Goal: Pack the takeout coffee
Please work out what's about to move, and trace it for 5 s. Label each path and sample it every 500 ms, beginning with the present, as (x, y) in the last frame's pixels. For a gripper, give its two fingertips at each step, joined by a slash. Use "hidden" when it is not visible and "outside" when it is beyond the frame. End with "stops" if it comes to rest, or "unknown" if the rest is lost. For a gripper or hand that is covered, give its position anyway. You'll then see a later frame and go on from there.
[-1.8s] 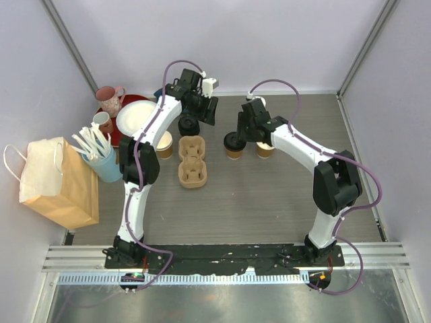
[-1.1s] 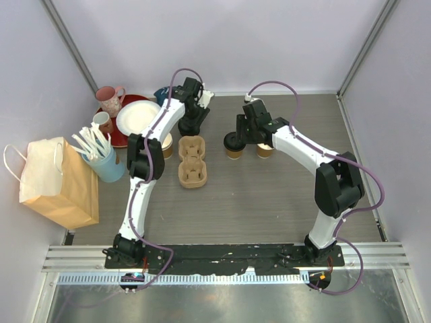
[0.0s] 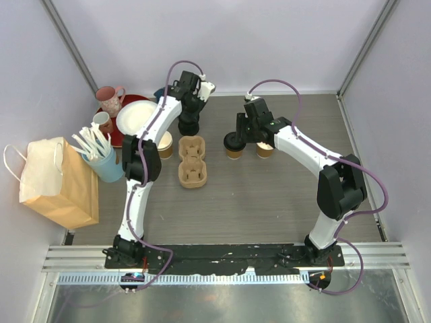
black plastic lid: (189, 118) (200, 110) (257, 125) (264, 143) (266, 141) (267, 139) (264, 134) (259, 129) (254, 127) (238, 125) (237, 137)
brown paper coffee cup: (265, 146) (265, 146) (265, 146) (265, 146) (265, 146) (265, 146) (266, 145) (267, 144) (263, 146) (253, 161) (252, 169)
robot's left gripper: (195, 119)/(195, 119) (204, 108)/(204, 108) (259, 126)/(260, 127) (269, 148)/(269, 149) (271, 145)/(271, 145) (271, 142)/(272, 143) (268, 139)/(268, 140) (263, 134)/(264, 134) (258, 131)/(258, 132) (241, 131)/(242, 131) (241, 140)/(241, 140)
robot's right gripper: (235, 139)/(245, 139) (243, 129)/(253, 130) (297, 126)/(307, 132) (295, 131)/(304, 136) (290, 129)/(298, 134) (289, 126)/(296, 129) (282, 131)/(288, 135) (275, 139)/(278, 141) (272, 146)/(273, 146) (263, 165)/(263, 165) (256, 166)/(266, 165)

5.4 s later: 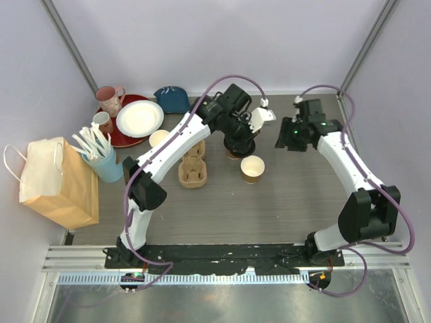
black plastic lid: (242, 147) (254, 162) (253, 165) stops
robot's left gripper: (246, 152)/(247, 152) (258, 167)/(258, 167) (258, 168)/(258, 169) (257, 172)/(258, 172) (258, 173)/(258, 174) (259, 166)/(262, 174) (243, 149)/(248, 155) (240, 158)/(244, 160) (240, 159)/(245, 161) (241, 162)/(245, 164) (242, 165)/(245, 166)
robot's right gripper: (276, 147)/(287, 149) (289, 149)/(301, 152) (290, 149)/(301, 153) (290, 149)/(301, 153) (290, 149)/(301, 153) (288, 149)/(300, 152) (262, 163)/(271, 157) (258, 172)/(259, 163) (255, 174)/(255, 166) stops

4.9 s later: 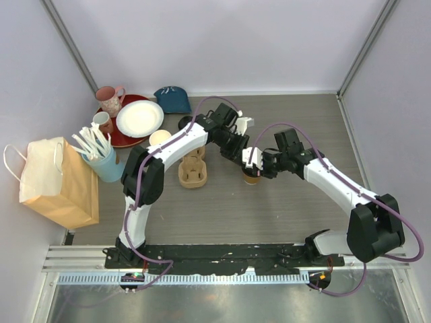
robot's right gripper: (253, 174)/(253, 168) (254, 175)/(254, 169) (252, 170)/(252, 166) (254, 173)/(255, 164) (253, 173)/(255, 161) (252, 175)/(254, 162) (256, 152)/(266, 149) (262, 161)/(270, 162) (261, 163)/(267, 164) (261, 165)/(264, 166) (261, 164)/(263, 165)

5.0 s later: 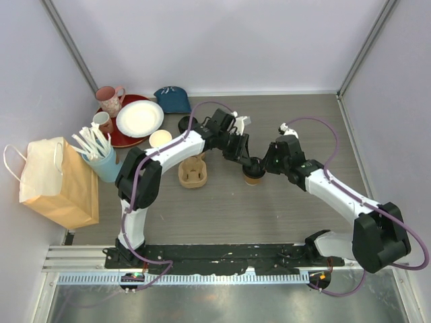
black plastic lid: (254, 168) (253, 165) (253, 164) (252, 163) (249, 164) (245, 168) (242, 170) (242, 170) (242, 171) (245, 171) (249, 172)
brown paper coffee cup: (253, 172) (253, 170) (253, 169) (251, 168) (248, 169) (244, 172) (242, 174) (242, 174) (242, 175) (243, 175) (246, 174)
robot's left gripper: (246, 165)/(251, 166) (244, 165)/(249, 167) (244, 166)/(249, 167) (245, 165)/(250, 167) (244, 170)/(251, 175) (233, 160)/(240, 164) (234, 156)/(240, 161) (238, 152)/(244, 157) (237, 159)/(242, 163) (237, 164)/(242, 167) (237, 169)/(242, 171)
robot's right gripper: (261, 166)/(263, 166) (258, 160)/(260, 160) (257, 159)/(260, 159) (257, 159)/(259, 158) (254, 159)/(256, 158) (251, 161)/(252, 160) (246, 164)/(253, 158) (252, 153)/(263, 152) (242, 175)/(250, 179) (246, 172)/(252, 175) (255, 168)/(261, 171)

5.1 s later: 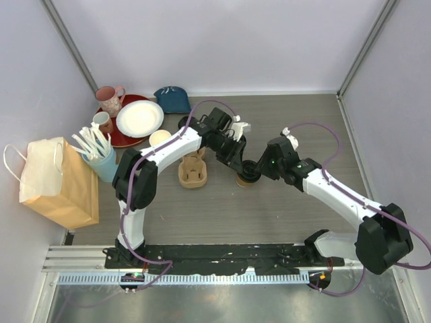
black plastic lid: (249, 172) (248, 171) (246, 171) (245, 170) (245, 170) (245, 169) (247, 168) (250, 167) (259, 156) (267, 142) (265, 140)
brown paper coffee cup: (246, 174) (246, 174) (245, 174) (244, 174) (244, 174) (245, 174) (245, 173) (248, 172) (257, 161) (266, 147) (264, 145)
robot's left gripper: (237, 169)/(242, 172) (230, 162)/(238, 166) (237, 163)/(243, 165) (234, 167)/(240, 169) (235, 169)/(240, 170) (235, 168)/(240, 170) (237, 164)/(243, 167) (234, 157)/(242, 160) (226, 147)/(234, 150) (207, 133)/(216, 137) (195, 130)/(205, 136)
robot's right gripper: (255, 168)/(261, 171) (252, 165)/(258, 167) (251, 167)/(256, 168) (251, 167)/(257, 168) (253, 169)/(255, 169) (253, 169)/(255, 169) (257, 167)/(259, 168) (259, 167)/(261, 168) (265, 161)/(267, 161) (276, 141)/(278, 141) (270, 136)/(278, 137)

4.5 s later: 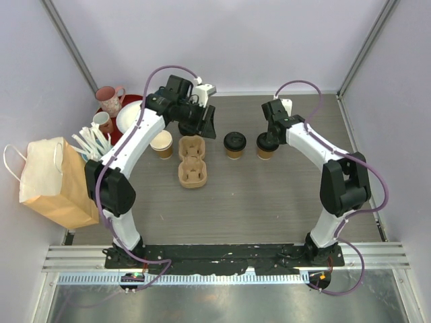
brown paper bag: (61, 183) (61, 183) (61, 183) (61, 183) (61, 183) (61, 183) (63, 178) (75, 152) (115, 125) (200, 154) (240, 193)
robot's left gripper: (206, 133)/(215, 137) (195, 129)/(204, 136) (162, 126)/(175, 133) (71, 136)/(102, 141) (46, 170)/(80, 169) (48, 151)/(66, 150) (52, 141)/(53, 141) (25, 93)/(26, 93) (125, 61)/(126, 61) (218, 102)/(218, 102) (245, 164)/(245, 165)
robot's right gripper: (276, 141)/(278, 141) (269, 136)/(278, 137) (264, 119)/(281, 121) (261, 121)/(279, 122) (257, 124)/(275, 123) (261, 123)/(279, 122) (263, 126)/(281, 125) (260, 126)/(278, 125) (258, 117)/(276, 117) (269, 112)/(287, 114) (291, 113)/(313, 116)

